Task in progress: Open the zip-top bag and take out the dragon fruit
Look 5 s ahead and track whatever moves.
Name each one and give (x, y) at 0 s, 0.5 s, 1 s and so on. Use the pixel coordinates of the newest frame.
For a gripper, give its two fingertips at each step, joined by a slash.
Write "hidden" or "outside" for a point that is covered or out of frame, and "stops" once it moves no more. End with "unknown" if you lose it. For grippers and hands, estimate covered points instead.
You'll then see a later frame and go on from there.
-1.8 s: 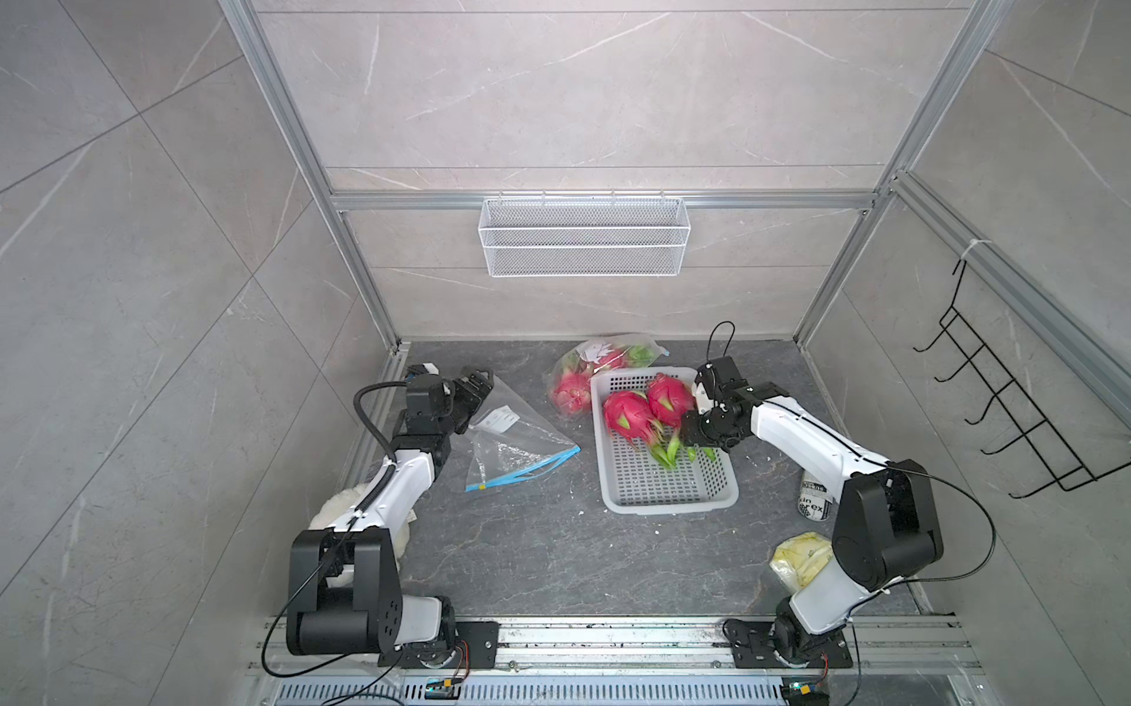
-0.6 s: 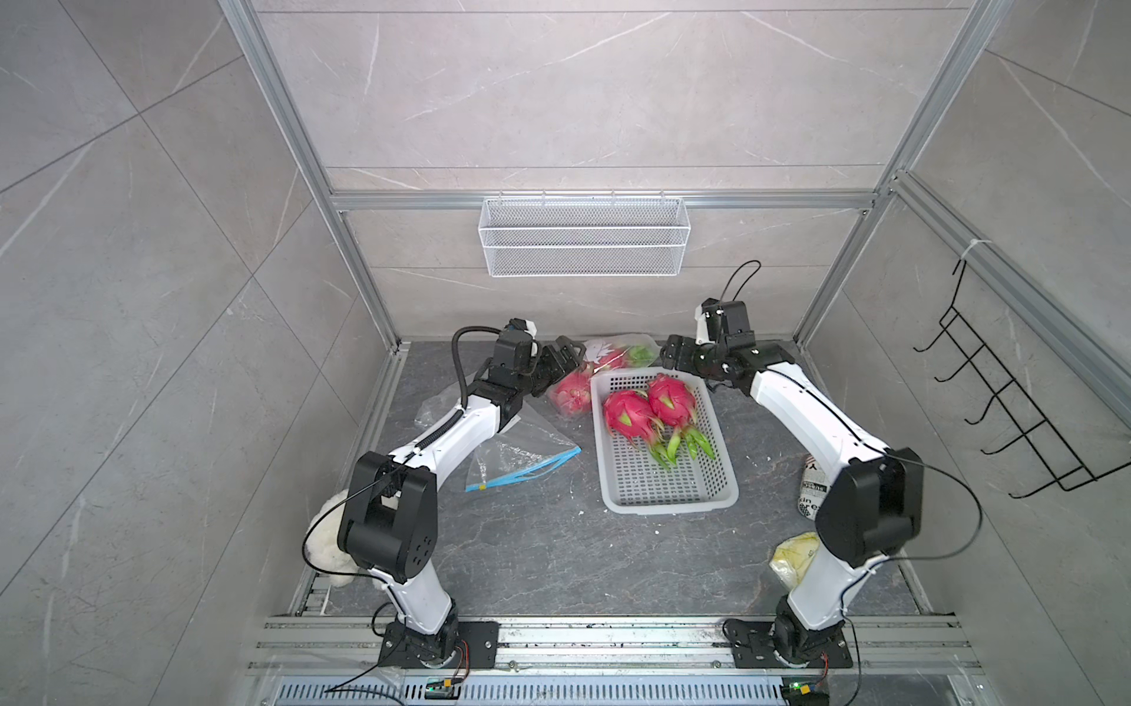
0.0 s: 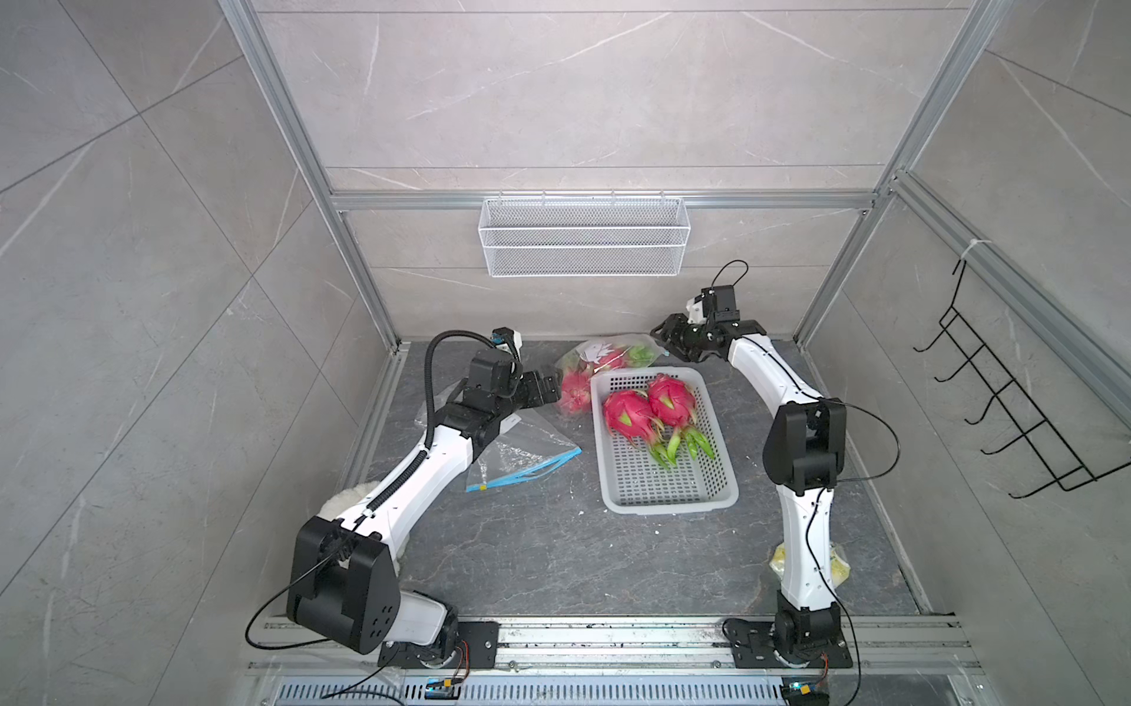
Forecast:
clear zip-top bag with white zipper: (599, 371) (596, 369) (561, 374) (547, 386) (552, 399) (554, 404) (544, 426) (544, 435) (544, 439) stops
pink dragon fruit 1: (610, 360) (608, 358) (563, 364) (549, 380) (557, 398) (561, 401) (553, 411) (554, 424) stops
pink dragon fruit 2: (573, 388) (571, 388) (559, 414) (549, 431) (544, 439) (545, 442) (534, 460) (533, 469) stops
clear zip-top bag with blue zipper: (498, 441) (498, 441) (497, 445) (494, 450) (489, 454) (491, 456) (487, 468) stops
robot's left gripper: (525, 377)/(564, 372) (517, 377)/(558, 375) (524, 396)/(563, 406) (542, 392)/(579, 415) (566, 386)/(567, 386) (564, 388)/(565, 388) (541, 391)/(541, 391) (551, 393)/(551, 393) (550, 406)/(550, 406) stops
robot's right gripper: (651, 333)/(665, 346) (638, 350)/(640, 352) (567, 332)/(569, 333) (546, 371)/(549, 371) (557, 377)/(571, 378) (583, 343)/(604, 339) (575, 394)/(584, 373) (550, 406)/(552, 379) (552, 399)/(553, 374) (543, 406)/(542, 388) (540, 393)/(540, 386)

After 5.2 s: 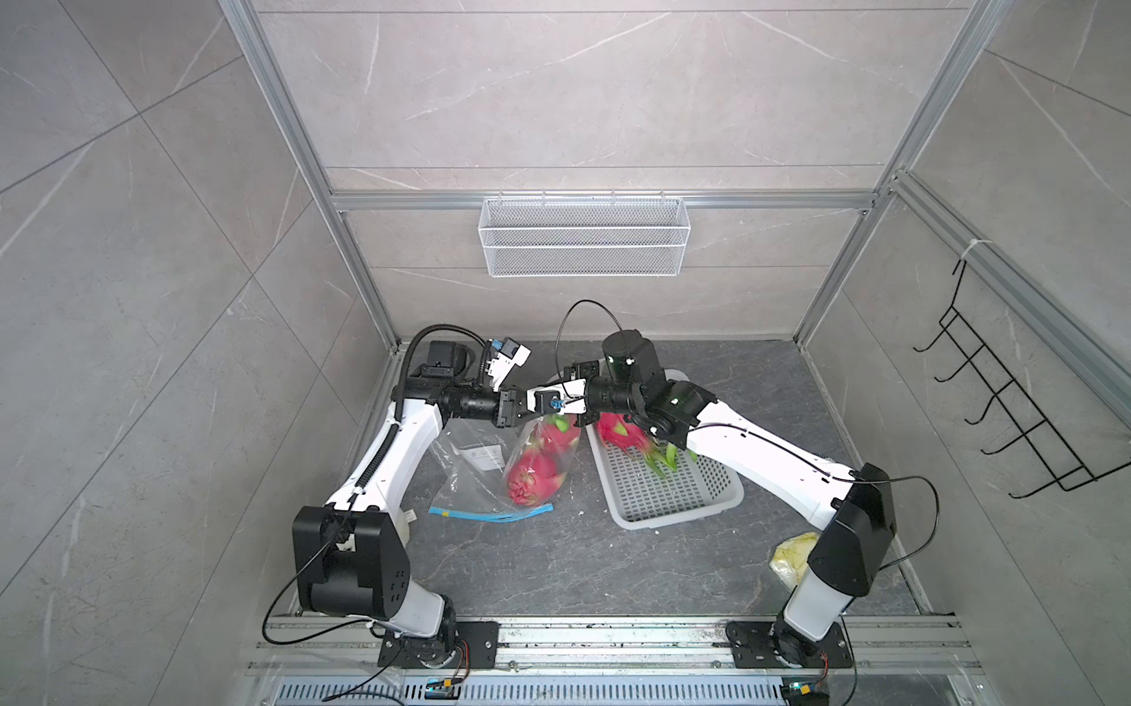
clear zip-top bag with white zipper: (543, 445) (525, 418) (543, 432) stops
pink dragon fruit 1: (557, 432) (544, 411) (557, 432) stops
pink dragon fruit 2: (532, 475) (502, 454) (507, 452) (509, 461) stops
robot's left gripper: (550, 408)/(553, 410) (502, 376)/(536, 399) (518, 367)/(542, 391) (542, 392)/(542, 392) (536, 396)/(537, 396) (532, 396)/(532, 396) (530, 394)/(530, 394) (529, 394)/(529, 395) (520, 385)/(525, 391) (526, 373)/(533, 383) (544, 379)/(550, 388)
robot's right gripper: (539, 392)/(539, 386) (522, 345)/(524, 340) (528, 373)/(529, 369) (529, 376)/(530, 372) (530, 391)/(531, 387) (531, 391)/(533, 386) (531, 389)/(532, 385) (532, 389)/(533, 385) (550, 379)/(551, 375) stops

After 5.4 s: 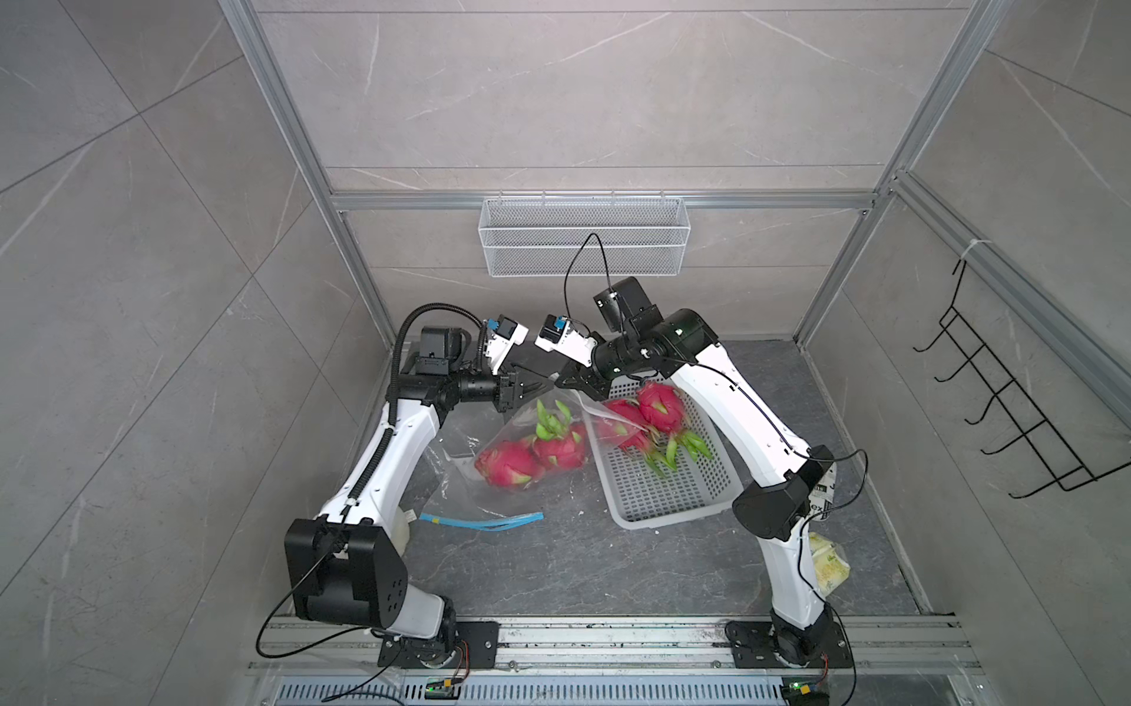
robot's left gripper: (552, 382)/(555, 387) (554, 383)/(554, 383) (545, 380)/(545, 380) (542, 381)/(542, 381) (543, 381)/(543, 381) (543, 382)/(543, 382) (541, 386)/(542, 386) (541, 388)/(541, 388) (531, 388)/(531, 388) (526, 384)/(526, 384) (523, 381)/(523, 381)
robot's right gripper: (557, 385)/(559, 381) (556, 387)/(558, 383) (557, 395)/(559, 388) (554, 392)/(559, 380) (548, 373)/(553, 362) (546, 375)/(548, 369) (548, 386)/(550, 381) (557, 392)/(559, 386) (581, 411)/(584, 406) (615, 420)/(618, 415) (633, 425)/(637, 420)

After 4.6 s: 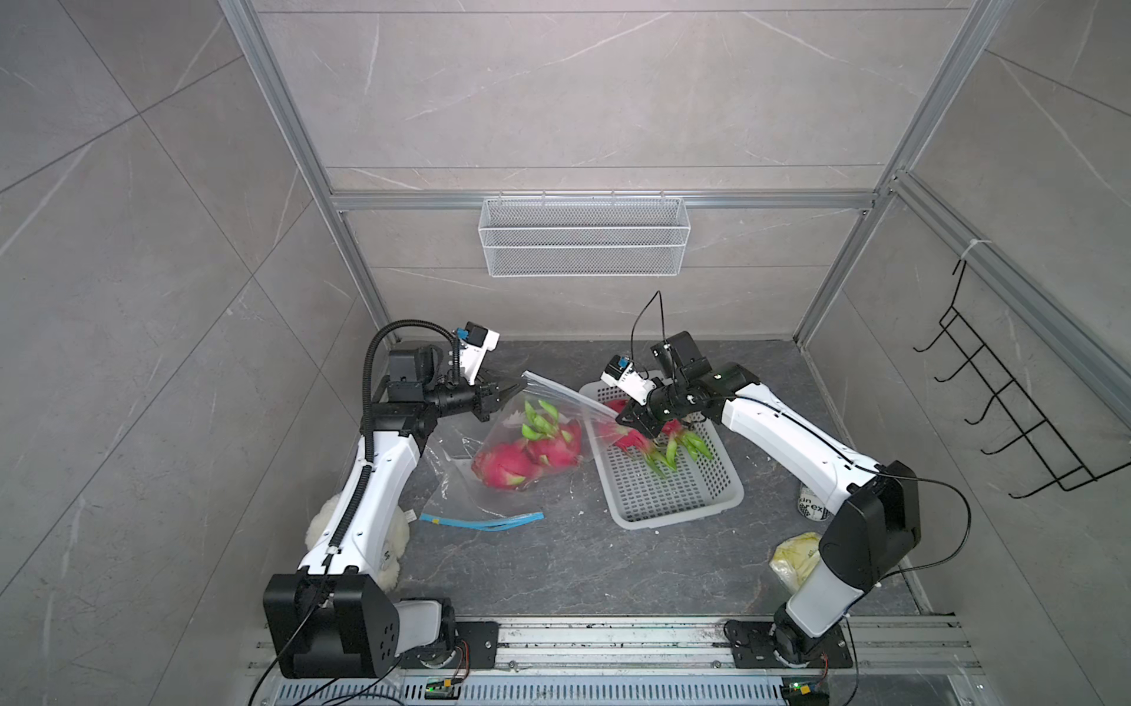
clear zip-top bag with white zipper: (537, 439) (535, 436) (535, 436) (537, 439) (532, 436) (537, 404) (546, 404) stops
pink dragon fruit 1: (553, 441) (551, 438) (551, 438) (553, 441) (551, 438) (539, 417) (548, 420) stops
pink dragon fruit 2: (505, 464) (504, 464) (504, 462) (505, 462) (502, 459) (523, 392) (537, 400) stops
robot's left gripper: (526, 383)/(526, 383) (521, 380)/(521, 380) (522, 380)/(522, 380) (528, 391)/(528, 391) (526, 377)/(526, 377) (540, 340)/(541, 342) (511, 383)/(540, 392) (528, 397)/(544, 391) (542, 395)/(546, 393) (547, 398)/(550, 397) (543, 402)/(543, 402)
robot's right gripper: (619, 421)/(622, 416) (638, 426)/(642, 421) (632, 414)/(642, 400) (580, 408)/(587, 392) (554, 413)/(556, 409) (546, 414)/(548, 413) (545, 409)/(547, 408) stops

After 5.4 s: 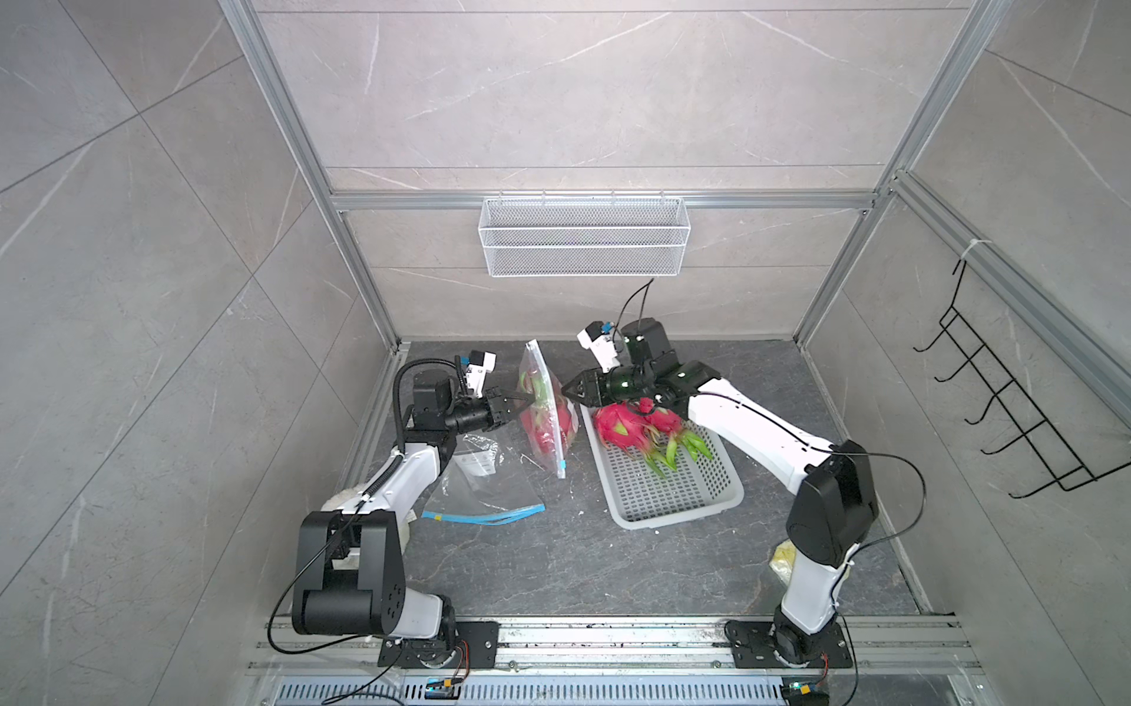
robot's right gripper: (562, 392)/(573, 389) (542, 407)/(556, 403) (550, 404)/(565, 401) (558, 396)/(569, 393) (556, 394)/(562, 393) (550, 396)/(560, 394) (565, 392)/(565, 392) (603, 376)/(603, 375) (572, 384)/(581, 381) (558, 386)/(561, 385) (545, 393)/(564, 387)

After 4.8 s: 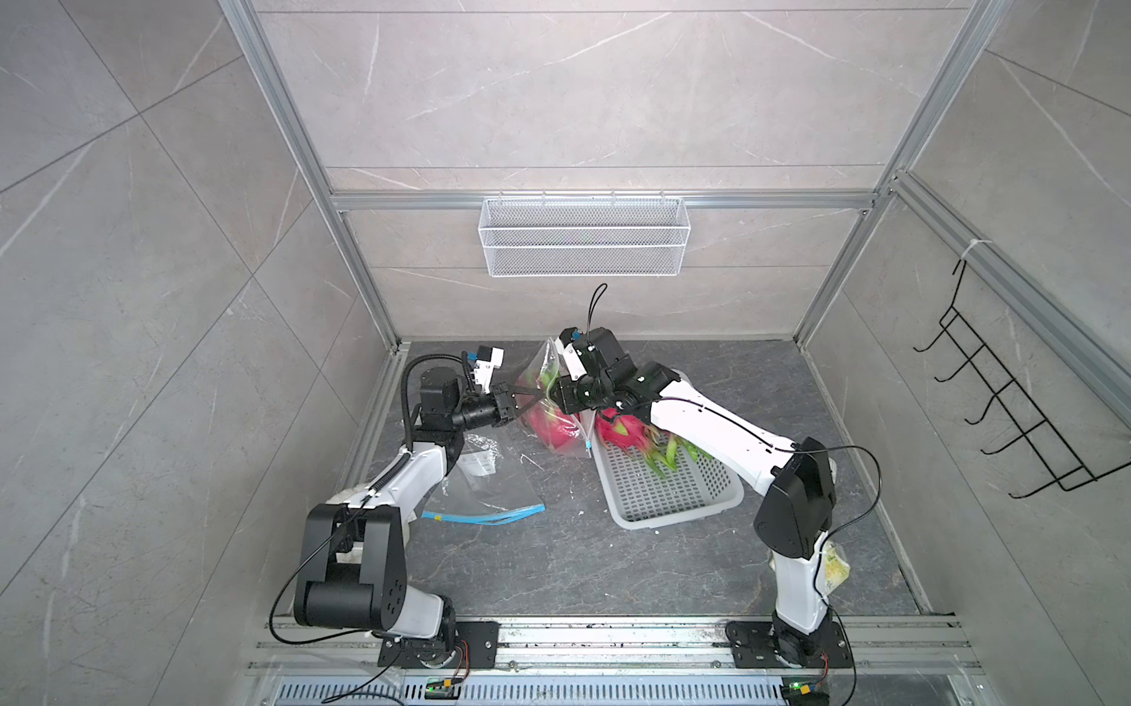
clear zip-top bag with white zipper: (553, 399) (555, 400) (558, 405) (565, 411) (570, 415) (567, 417) (567, 419) (567, 420) (570, 421) (571, 419) (560, 406)
pink dragon fruit 1: (555, 417) (558, 418) (561, 421) (567, 416) (570, 393) (567, 372) (562, 363) (557, 353) (549, 347) (540, 341) (551, 330)
pink dragon fruit 2: (543, 404) (543, 406) (546, 411) (555, 426) (563, 443) (560, 442) (561, 441) (562, 439) (567, 440) (570, 439) (555, 424)
robot's right gripper: (550, 394)/(564, 390) (540, 392)/(562, 386) (538, 394)/(551, 390) (559, 405)/(562, 404) (559, 394)/(561, 393) (555, 361)/(558, 360) (566, 338)/(570, 337) (557, 329)/(560, 328) (576, 320)/(579, 319) (536, 312)/(539, 311) (564, 291)/(567, 291)

